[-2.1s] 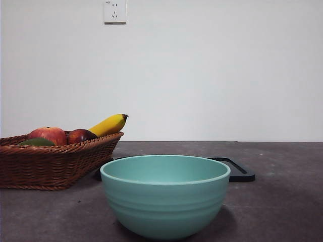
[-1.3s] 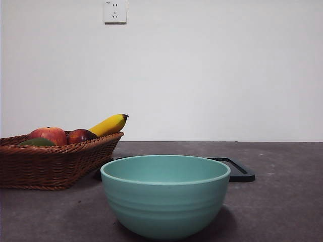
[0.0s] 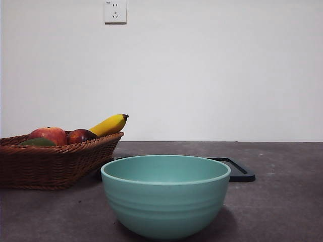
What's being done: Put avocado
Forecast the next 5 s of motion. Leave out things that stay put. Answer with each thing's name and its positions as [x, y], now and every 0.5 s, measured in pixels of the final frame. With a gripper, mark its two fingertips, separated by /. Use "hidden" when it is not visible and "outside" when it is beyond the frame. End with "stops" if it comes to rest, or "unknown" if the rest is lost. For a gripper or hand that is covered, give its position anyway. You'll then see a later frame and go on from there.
green avocado: [37, 154] [37, 154] [37, 154] [37, 154] [37, 154] [37, 154] [38, 150] [45, 112] [76, 56] [120, 69] [156, 148]
left gripper: outside outside [30, 52]/[0, 63] [51, 108]/[5, 117] [56, 142]/[12, 150] [56, 157]/[18, 161] [51, 151]/[25, 150] [62, 111]/[31, 109] [97, 53]/[55, 57] [145, 63]/[98, 71] [181, 149]/[136, 146]

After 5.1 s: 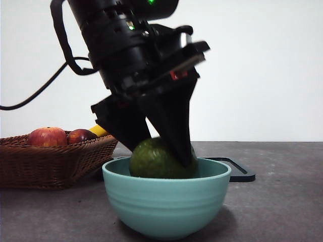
green avocado: [164, 164] [169, 188] [169, 194] [170, 194] [170, 194] [170, 194] [170, 194] [168, 192] [168, 164] [172, 114] [170, 145]
teal bowl: [166, 195] [166, 195] [166, 195] [166, 195] [166, 195] [166, 195] [166, 195] [165, 193] [166, 165] [172, 116] [170, 146]
left gripper: [188, 166]/[144, 161] [192, 191]/[148, 182] [174, 120]/[137, 125] [142, 32]/[113, 53] [50, 13]/[32, 37] [0, 10]/[7, 37] stops
right gripper: outside outside outside outside [279, 8]/[292, 41] [222, 72]/[249, 95] [188, 141]/[214, 150] [187, 171]/[203, 171] [195, 152]/[202, 149] [196, 110]/[202, 109] [192, 142]/[198, 141]

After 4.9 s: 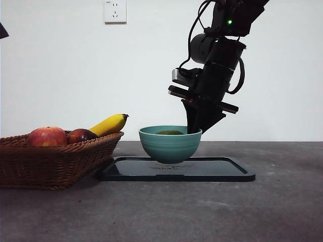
green avocado: [170, 143] [170, 151] stops
teal bowl: [170, 144] [170, 153] stops
left gripper: [0, 9]/[8, 35] [0, 9]/[8, 35] [0, 10]/[10, 35] [9, 33]/[18, 32] [11, 29]/[19, 27] [12, 22]/[20, 20] [22, 12]/[25, 7] [24, 10]/[26, 5] [28, 9]/[31, 4] outside outside
right gripper: [192, 139]/[197, 138] [191, 145]/[199, 147] [205, 33]/[219, 39] outside outside [275, 8]/[281, 22] [275, 11]/[280, 19] stops

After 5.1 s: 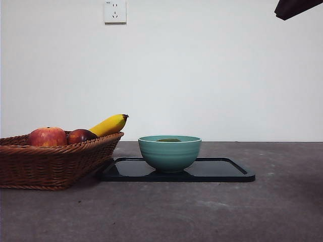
right gripper: [276, 12]/[280, 18] [276, 12]/[280, 18] [276, 12]/[280, 18] [276, 12]/[280, 18] [276, 12]/[280, 18] [280, 5]/[285, 8] outside outside outside outside outside

